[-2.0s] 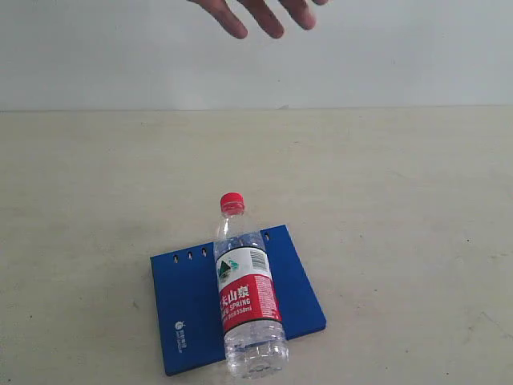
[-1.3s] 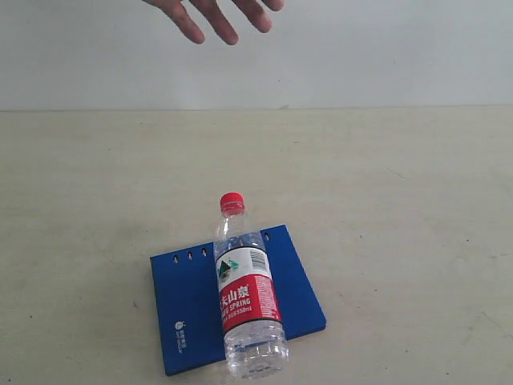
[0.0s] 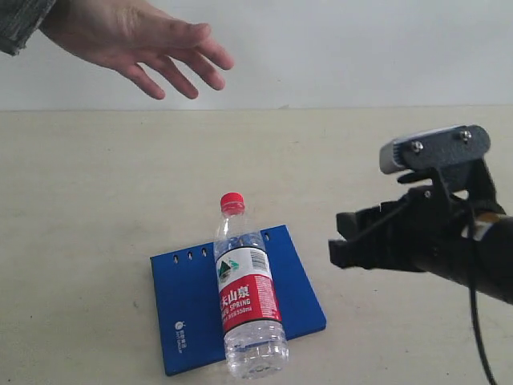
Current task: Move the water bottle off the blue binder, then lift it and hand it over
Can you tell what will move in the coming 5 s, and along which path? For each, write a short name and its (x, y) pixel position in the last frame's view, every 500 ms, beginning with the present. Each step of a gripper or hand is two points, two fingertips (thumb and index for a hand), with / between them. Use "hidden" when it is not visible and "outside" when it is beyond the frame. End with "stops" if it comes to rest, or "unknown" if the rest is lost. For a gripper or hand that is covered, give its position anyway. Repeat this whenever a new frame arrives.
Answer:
clear water bottle with red cap: (247, 288) (247, 288) (247, 288) (252, 288) (260, 288) (268, 288) (317, 257) (381, 194) (414, 145) (426, 147) (430, 146)
human hand: (207, 30)/(230, 65) (173, 5)/(199, 47) (164, 0)/(191, 34) (164, 0)/(191, 30) (166, 0)/(193, 29) (168, 0)/(194, 29) (163, 0)/(189, 25) (161, 0)/(187, 23) (167, 0)/(194, 31) (175, 0)/(201, 39) (179, 0)/(207, 36)
robot's right gripper: (334, 220)/(377, 208) (267, 186)/(313, 179) (221, 164)/(263, 159) (218, 195)/(259, 190) (216, 212)/(250, 208) (226, 209)/(247, 207) (251, 169)/(272, 165) (361, 120)/(384, 112) (410, 81)/(438, 72) (420, 92)/(448, 85) (443, 10)/outside

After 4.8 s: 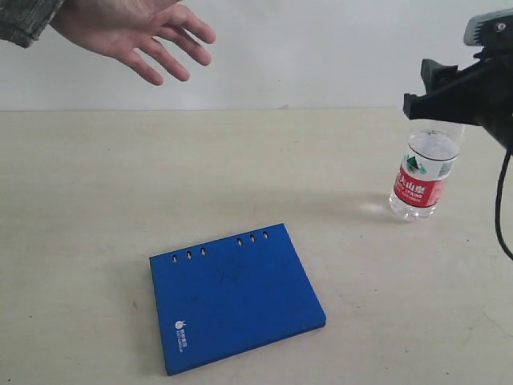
blue ring binder: (233, 297) (233, 297) (233, 297) (233, 297) (233, 297) (233, 297) (233, 297) (233, 297) (232, 297) (226, 300) (221, 303)
human hand: (184, 0)/(212, 38) (171, 0)/(200, 31) (157, 0)/(186, 28) (142, 0)/(169, 33) (144, 0)/(172, 16) (146, 0)/(175, 12) (149, 0)/(178, 12) (148, 0)/(177, 12) (139, 0)/(166, 22) (137, 0)/(165, 27) (135, 0)/(163, 31)
robot's left gripper: outside outside outside outside outside (48, 297)/(50, 296) (113, 257)/(115, 256) (134, 281)/(156, 269) (140, 281)/(161, 269) (145, 276)/(164, 268) (154, 267)/(169, 262)
robot's right gripper: (422, 65)/(477, 54) (274, 79)/(327, 36) (252, 202)/(294, 155) (291, 248)/(339, 218) (304, 276)/(352, 246) (325, 264)/(371, 249) (324, 262)/(368, 247) (318, 269)/(361, 259) (322, 280)/(370, 278) (283, 266)/(324, 266) (256, 286)/(289, 283)

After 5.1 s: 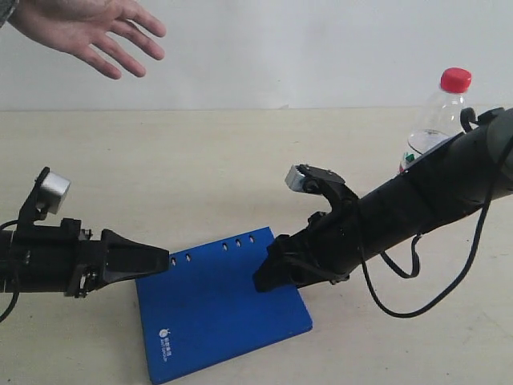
blue ring binder: (220, 303) (170, 324) (153, 334) (154, 331) (153, 323) (152, 316) (155, 324) (156, 326) (156, 326) (156, 326) (169, 313)
human hand: (135, 0)/(163, 32) (126, 0)/(155, 34) (118, 0)/(148, 36) (109, 0)/(138, 36) (96, 0)/(126, 34) (83, 0)/(111, 24) (74, 0)/(102, 12) (76, 0)/(105, 12) (82, 0)/(111, 7) stops
robot's left gripper: (154, 267)/(169, 262) (153, 277)/(169, 272) (162, 269)/(174, 262) (144, 286)/(163, 283) (141, 243)/(161, 239) (100, 221)/(129, 221) (137, 259)/(158, 255) (151, 263)/(173, 262) (107, 283)/(135, 278) (70, 272)/(105, 268) (165, 263)/(176, 256)
robot's right gripper: (255, 285)/(288, 282) (232, 300)/(251, 296) (218, 283)/(234, 283) (230, 274)/(255, 279) (227, 297)/(251, 304) (225, 298)/(249, 304) (225, 308)/(247, 313) (225, 309)/(247, 312) (231, 308)/(255, 308) (231, 307)/(255, 307) (236, 308)/(258, 307)

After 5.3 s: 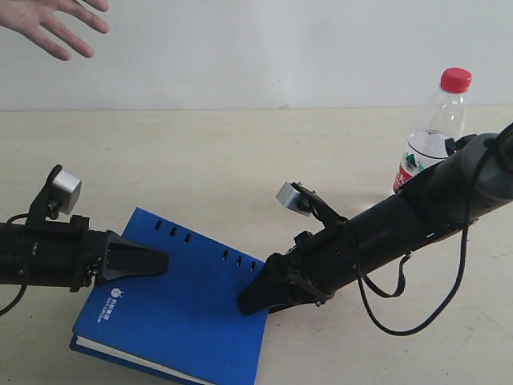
blue ring binder: (179, 303) (160, 283) (141, 263) (107, 312) (102, 316) (91, 320) (87, 320) (84, 308) (80, 297) (70, 298) (88, 290)
human hand: (77, 0)/(106, 7) (89, 0)/(117, 13) (101, 0)/(129, 19) (132, 0)/(160, 31) (125, 0)/(153, 27) (119, 0)/(148, 24) (115, 0)/(143, 18) (117, 0)/(145, 16) (119, 0)/(147, 13) (119, 0)/(147, 20) (118, 0)/(146, 22)
robot's left gripper: (169, 268)/(171, 267) (171, 251)/(173, 251) (144, 225)/(144, 228) (127, 246)/(128, 249) (125, 256)/(126, 259) (122, 262)/(122, 265) (121, 265)/(121, 268) (121, 260)/(122, 263) (84, 204)/(86, 207) (63, 205)/(65, 210) (34, 147)/(61, 184)
robot's right gripper: (236, 309)/(258, 308) (234, 303)/(256, 302) (257, 316)/(278, 303) (284, 338)/(304, 319) (252, 322)/(272, 290) (175, 321)/(190, 258) (162, 321)/(180, 260) (148, 314)/(153, 291) (135, 300)/(142, 283) (121, 306)/(126, 289) (146, 317)/(150, 302)

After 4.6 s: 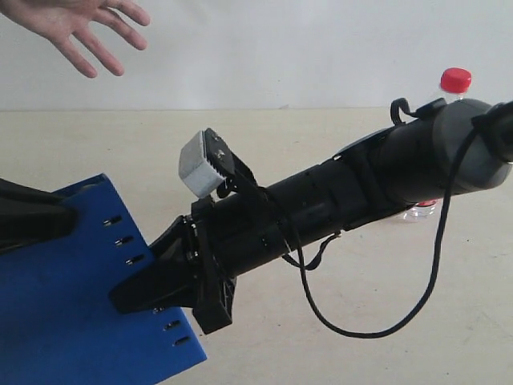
blue ring binder: (68, 298) (94, 288) (110, 267) (93, 209) (89, 150) (97, 114) (91, 107) (67, 98) (65, 85) (104, 78) (129, 72)
human hand: (119, 0)/(147, 22) (118, 0)/(146, 22) (114, 0)/(147, 26) (101, 0)/(156, 43) (86, 1)/(161, 58) (83, 42)/(132, 52) (82, 69)/(106, 44) (69, 60)/(91, 36) (71, 48)/(88, 25) (112, 40)/(118, 16) (142, 32)/(143, 9)
robot's left gripper: (62, 205)/(64, 210) (29, 142)/(61, 182) outside outside outside outside outside outside outside outside outside
robot's right gripper: (123, 307)/(128, 290) (146, 317)/(150, 302) (152, 264)/(159, 251) (130, 180)/(140, 170) (118, 147)/(130, 139) (121, 114)/(134, 109) (121, 111)/(144, 103) (123, 109)/(148, 102) (147, 49)/(151, 45) outside outside

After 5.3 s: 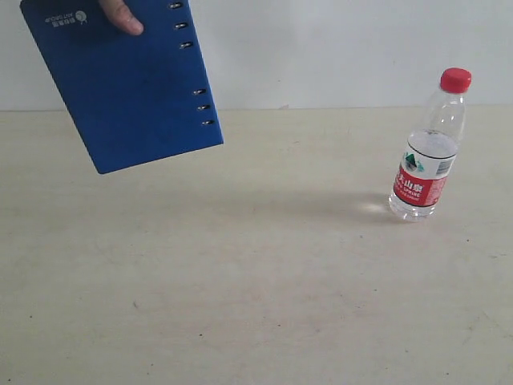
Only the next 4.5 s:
blue ring binder: (125, 71) (124, 75) (133, 78) (137, 73) (134, 56) (134, 51) (144, 63) (132, 59) (141, 65) (142, 63)
human hand: (138, 30)/(139, 7) (139, 35)/(140, 11) (148, 38)/(150, 14) (153, 32)/(155, 10) (149, 13)/(151, 0) (149, 8)/(150, 0) (160, 20)/(162, 0) (147, 17)/(149, 0) (156, 24)/(157, 2) (156, 22)/(157, 0)

